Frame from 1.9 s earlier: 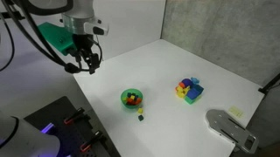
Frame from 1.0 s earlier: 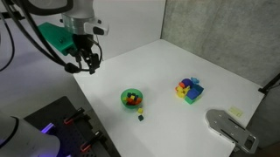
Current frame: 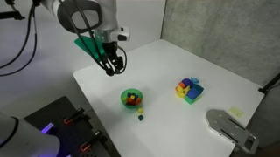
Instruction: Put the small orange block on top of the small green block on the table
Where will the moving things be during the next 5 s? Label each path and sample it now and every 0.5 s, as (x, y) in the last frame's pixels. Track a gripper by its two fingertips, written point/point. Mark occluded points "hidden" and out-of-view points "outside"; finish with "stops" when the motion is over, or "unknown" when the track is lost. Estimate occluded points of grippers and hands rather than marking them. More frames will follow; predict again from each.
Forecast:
gripper: (116, 73)/(105, 64) (124, 81)/(114, 73) (130, 88)/(120, 81) (131, 90)/(120, 84) (134, 97)/(124, 90) (133, 101)/(124, 94) (133, 103)/(124, 96) (133, 104)/(124, 97) (131, 103)/(127, 99) (130, 102)/(127, 100) (133, 98)/(130, 96)

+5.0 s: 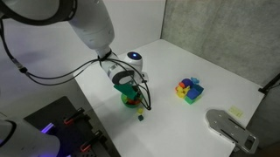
gripper: (133, 98)/(130, 96) (137, 99)/(134, 96) (142, 111)/(139, 108) (143, 118)/(140, 114) (142, 118)/(139, 115) (142, 118)/(138, 114) (147, 116)/(138, 107) (146, 108)/(136, 100) (134, 97)/(123, 87) (125, 85)/(115, 74) (122, 75)/(110, 65)

